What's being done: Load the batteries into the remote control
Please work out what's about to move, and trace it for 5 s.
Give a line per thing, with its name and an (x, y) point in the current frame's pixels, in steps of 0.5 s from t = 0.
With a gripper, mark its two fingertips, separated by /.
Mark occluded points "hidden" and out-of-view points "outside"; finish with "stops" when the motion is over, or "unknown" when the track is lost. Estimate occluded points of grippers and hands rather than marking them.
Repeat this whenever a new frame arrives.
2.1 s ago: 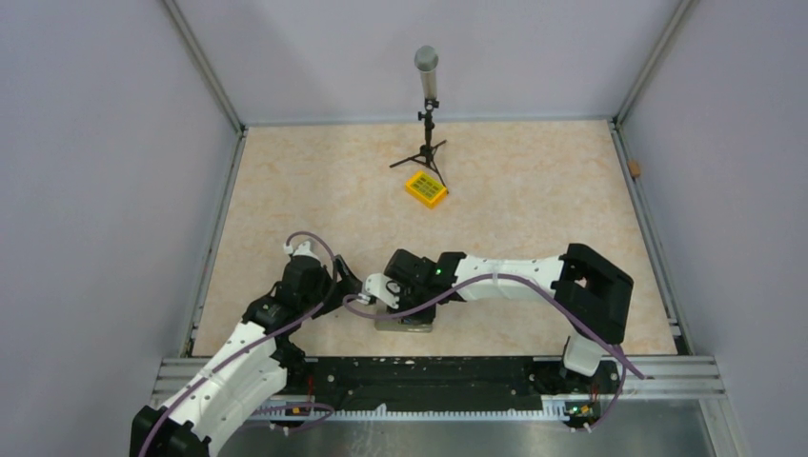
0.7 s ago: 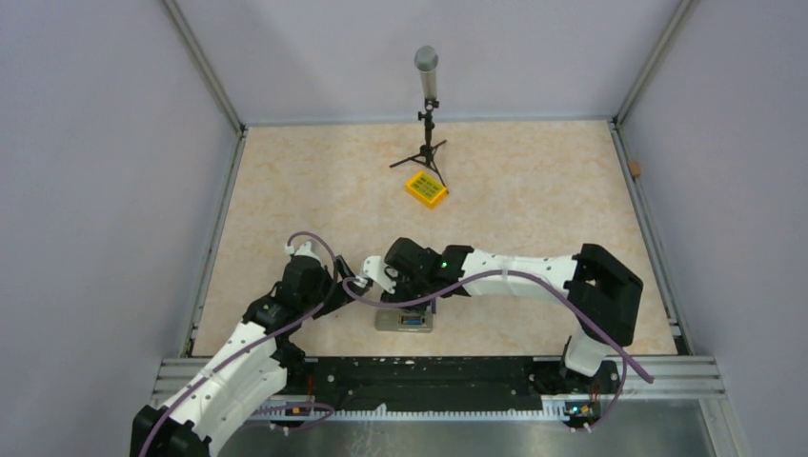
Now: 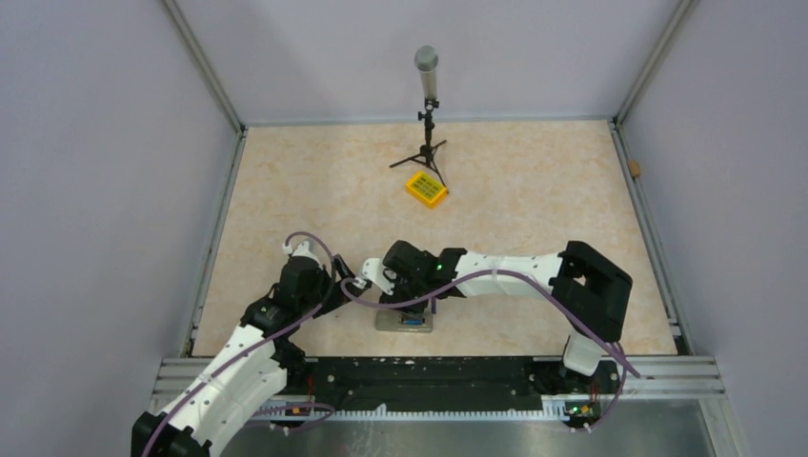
robot's left gripper: (338, 299)/(365, 285) (338, 300)/(365, 285) (338, 300)/(364, 286) (338, 300)/(365, 286) (339, 301)/(366, 287) (342, 302)/(369, 288) (358, 309)/(382, 297) (372, 313)/(388, 306) (379, 322)/(389, 318) (385, 326)/(394, 323) (381, 319)/(395, 317)
robot's right gripper: (403, 313)/(406, 298) (404, 314)/(406, 299) (404, 315)/(407, 301) (407, 319)/(410, 305) (408, 319)/(411, 305) (409, 312)/(412, 298) (413, 305)/(419, 293) (427, 312)/(435, 303) stops

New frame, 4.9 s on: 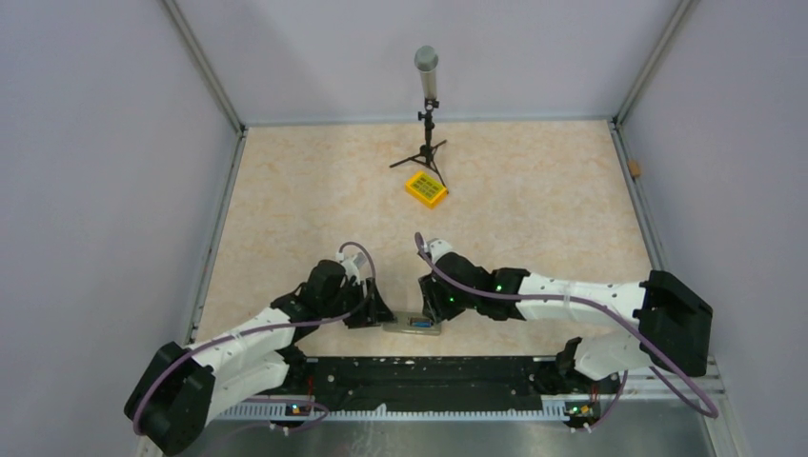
robot's right gripper: (424, 311)/(434, 306) (426, 314)/(435, 309) (424, 320)/(432, 316) (425, 323)/(430, 321) (426, 323)/(429, 322) (425, 327)/(427, 326) (427, 327)/(432, 325) (429, 319)/(436, 316) (427, 320)/(432, 318) stops

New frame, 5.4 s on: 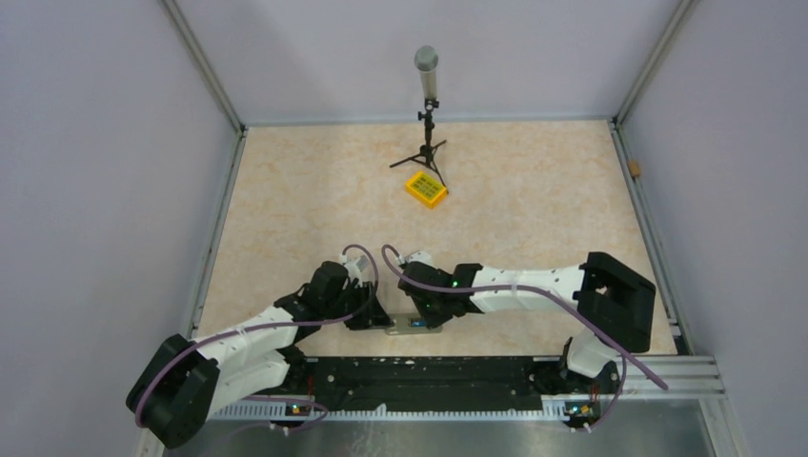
robot's left gripper: (387, 324)/(393, 323) (386, 324)/(393, 323) (387, 324)/(393, 323) (386, 324)/(393, 323) (380, 325)/(390, 323) (384, 329)/(391, 328) (395, 341)/(398, 340) (398, 331)/(401, 331) (400, 321)/(403, 320) (407, 313)/(410, 313) (407, 309)/(412, 309)
robot's right gripper: (426, 324)/(428, 322) (426, 324)/(428, 323) (426, 325)/(427, 324) (413, 325)/(413, 325) (418, 318)/(419, 318) (425, 299)/(425, 299) (420, 301)/(420, 301) (426, 311)/(426, 311) (430, 333)/(430, 333) (423, 340)/(424, 340) (417, 340)/(417, 340)

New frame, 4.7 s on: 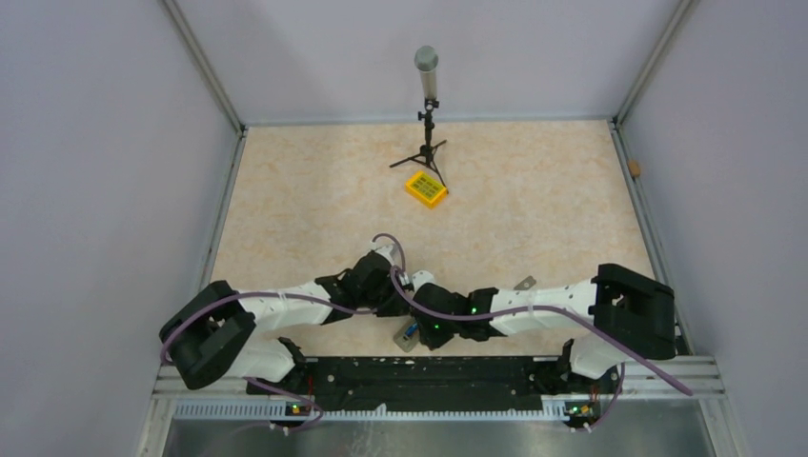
purple and blue battery: hidden hidden hidden hidden hidden hidden hidden hidden (446, 288) (435, 299) (419, 311)
robot's left gripper: (409, 311)/(413, 310) (395, 307)/(402, 307) (373, 301)/(389, 299) (364, 310)/(389, 309) (361, 305)/(391, 305) (359, 306)/(390, 306) (359, 305)/(389, 306) (358, 305)/(389, 305) (355, 303)/(385, 302) (351, 303)/(381, 299) (350, 304)/(379, 297)
robot's right gripper: (421, 340)/(421, 340) (408, 337)/(408, 337) (408, 324)/(413, 320) (444, 303)/(460, 296) (460, 302)/(474, 298) (463, 307)/(471, 304) (467, 305)/(468, 305) (464, 296)/(464, 296) (450, 292)/(451, 292) (439, 303)/(439, 302) (420, 315)/(420, 315)

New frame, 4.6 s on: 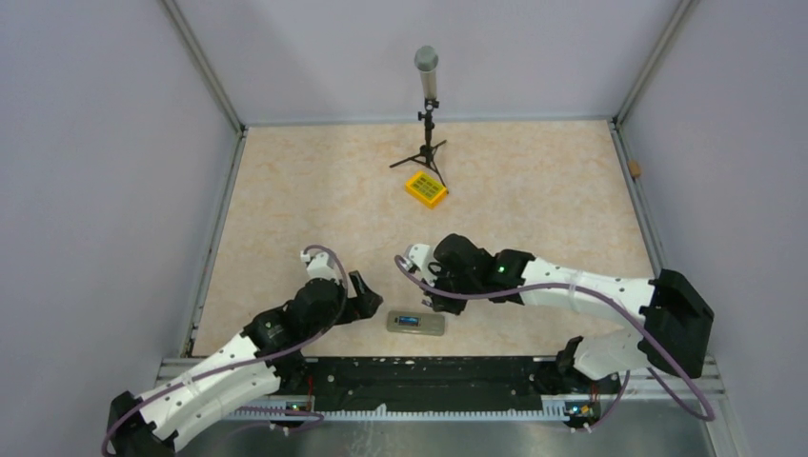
purple and blue battery: (432, 303) (414, 313) (408, 320) (408, 321) (408, 322) (408, 323) (410, 323) stops
robot's left gripper: (350, 304)/(379, 298) (350, 305)/(379, 297) (350, 305)/(379, 297) (350, 304)/(379, 297) (350, 305)/(379, 297) (363, 315)/(391, 310) (388, 320)/(411, 317) (394, 328)/(414, 326) (388, 329)/(405, 328) (388, 328)/(397, 327) (395, 325)/(400, 325)
robot's right gripper: (435, 307)/(435, 306) (418, 316)/(418, 316) (416, 323)/(416, 323) (416, 326)/(416, 323) (414, 326)/(415, 321) (420, 306)/(423, 301) (439, 311)/(443, 307) (441, 310)/(445, 307) (435, 311)/(440, 309) (427, 312)/(430, 310) (423, 315)/(427, 313)

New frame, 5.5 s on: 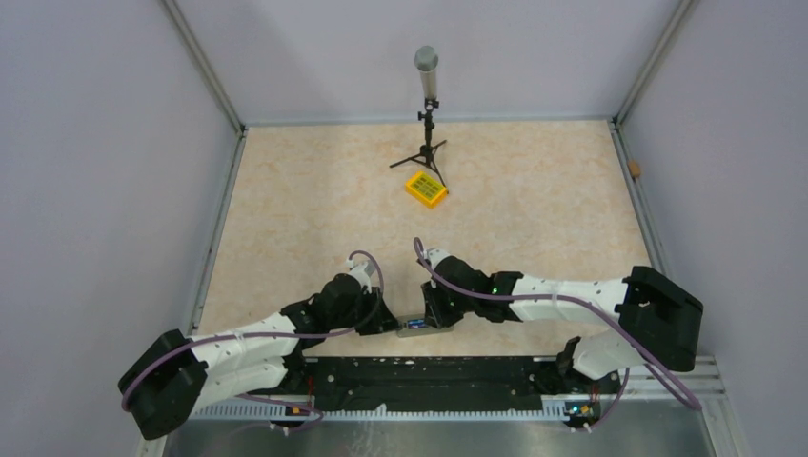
robot's left gripper: (397, 326)/(401, 325) (398, 326)/(401, 326) (398, 326)/(401, 326) (398, 327)/(401, 326) (398, 327)/(401, 327) (398, 327)/(402, 327) (393, 323)/(400, 323) (397, 300)/(402, 300) (404, 309)/(404, 309) (408, 310)/(408, 310) (409, 316)/(409, 316)
robot's right gripper: (425, 322)/(428, 320) (425, 323)/(428, 322) (425, 324)/(428, 323) (424, 326)/(426, 325) (418, 326)/(419, 325) (415, 326)/(416, 325) (423, 314)/(425, 312) (445, 327)/(445, 327) (449, 343)/(449, 343) (444, 340)/(444, 340) (437, 328)/(437, 328)

